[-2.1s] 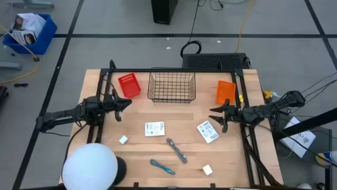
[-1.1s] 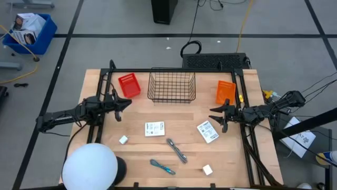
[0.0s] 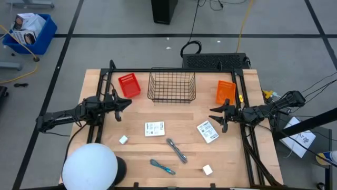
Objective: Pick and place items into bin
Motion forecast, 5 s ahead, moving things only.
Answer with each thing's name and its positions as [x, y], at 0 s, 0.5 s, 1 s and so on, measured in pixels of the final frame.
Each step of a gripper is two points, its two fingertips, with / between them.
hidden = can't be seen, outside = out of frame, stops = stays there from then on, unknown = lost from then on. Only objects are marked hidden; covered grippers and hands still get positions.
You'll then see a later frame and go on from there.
grey pen: [177, 150] [177, 150] [177, 150] [177, 150] [177, 150] [177, 150] [177, 150] [175, 148] [172, 147] [170, 145] [161, 134]
robot's right gripper: [209, 117]/[210, 111] [209, 117]/[210, 112] [210, 116]/[210, 112] [206, 121]/[205, 116] [184, 147]/[184, 142] [177, 161]/[178, 154] [178, 158]/[180, 152] [180, 152]/[181, 148] [178, 150]/[178, 149] [173, 147]/[173, 146] [165, 136]/[165, 136]

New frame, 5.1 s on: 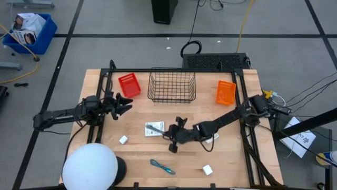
grey pen: [159, 131] [152, 119] [151, 116] [152, 114] [153, 112] [153, 110] [153, 110] [154, 110] [153, 107] [151, 103] [138, 91]
robot's left gripper: [134, 101]/[133, 106] [137, 102]/[136, 107] [141, 104]/[139, 110] [152, 108]/[151, 114] [153, 109]/[153, 115] [153, 110]/[153, 115] [153, 110]/[153, 110] [153, 109]/[153, 109] [153, 108]/[153, 108] [147, 101]/[147, 101] [135, 90]/[135, 90]
robot's right gripper: [163, 132]/[163, 132] [157, 121]/[157, 120] [156, 118]/[156, 118] [156, 116]/[156, 116] [158, 114]/[159, 114] [159, 113]/[159, 112] [159, 114]/[159, 114] [159, 117]/[160, 115] [158, 123]/[160, 116] [164, 135]/[165, 127] [167, 145]/[167, 138]

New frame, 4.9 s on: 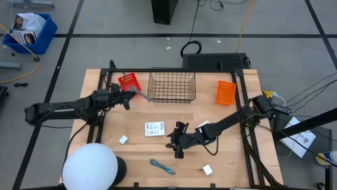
grey pen: [140, 93] [130, 83] stops
robot's left gripper: [137, 92]/[137, 92] [125, 82]/[125, 82] [121, 78]/[122, 78] [122, 79]/[123, 79] [123, 80]/[125, 80] [125, 82]/[129, 83] [135, 85]/[137, 87] [146, 100]/[146, 104] [154, 114]/[154, 118] [158, 117]/[159, 121] [158, 117]/[159, 121]
robot's right gripper: [166, 144]/[167, 137] [167, 146]/[167, 138] [166, 146]/[167, 138] [167, 145]/[168, 138] [167, 145]/[167, 138] [167, 145]/[167, 138] [168, 155]/[167, 147] [168, 156]/[168, 149] [174, 165]/[174, 158] [174, 173]/[174, 166] [173, 176]/[173, 168]

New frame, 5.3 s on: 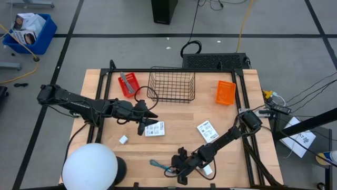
teal coiled cable: [162, 167] [163, 156] [164, 145] [165, 134] [165, 130] [164, 125] [163, 122] [163, 121] [164, 121] [164, 119] [161, 108]
robot's left gripper: [159, 117]/[159, 121] [158, 115]/[159, 120] [159, 115]/[160, 119] [159, 114]/[160, 122] [159, 116]/[159, 124] [159, 116]/[159, 123] [159, 116]/[159, 123] [159, 116]/[159, 123] [159, 119]/[159, 121] [158, 117]/[158, 117] [157, 109]/[157, 110]
robot's right gripper: [173, 173]/[173, 169] [171, 165]/[171, 165] [175, 146]/[175, 146] [179, 134]/[179, 134] [176, 124]/[176, 124] [175, 121]/[175, 121] [176, 123]/[176, 123] [177, 122]/[177, 122] [176, 120]/[176, 120] [176, 121]/[177, 119] [176, 126]/[177, 122]

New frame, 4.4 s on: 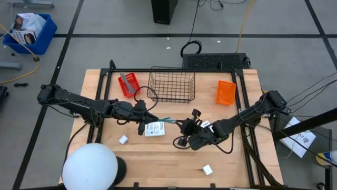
teal coiled cable: [164, 120] [164, 112] [151, 92] [139, 83] [130, 78] [129, 84] [129, 88] [130, 90] stops
robot's left gripper: [159, 119]/[159, 119] [158, 112]/[158, 112] [147, 93]/[147, 94] [135, 82]/[136, 82] [129, 79]/[130, 80] [127, 85]/[127, 85] [128, 86]/[129, 86] [129, 88]/[133, 88] [136, 98]/[141, 100] [139, 106]/[143, 109] [135, 117]/[138, 120]
robot's right gripper: [176, 121]/[177, 120] [175, 124]/[177, 120] [178, 134]/[180, 130] [180, 134]/[181, 130] [178, 136]/[180, 132] stops

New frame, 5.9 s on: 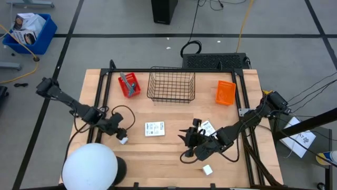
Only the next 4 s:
white charger plug: [124, 140] hidden hidden [125, 139] [132, 132] [141, 129] [151, 122] [156, 109] [158, 93]
robot's left gripper: [122, 133]/[127, 136] [122, 138]/[128, 142] [120, 138]/[126, 143] [123, 137]/[126, 140] [132, 131]/[135, 134] [141, 128]/[144, 131] [151, 122]/[153, 125] [157, 108]/[158, 111] [159, 91]/[161, 94]

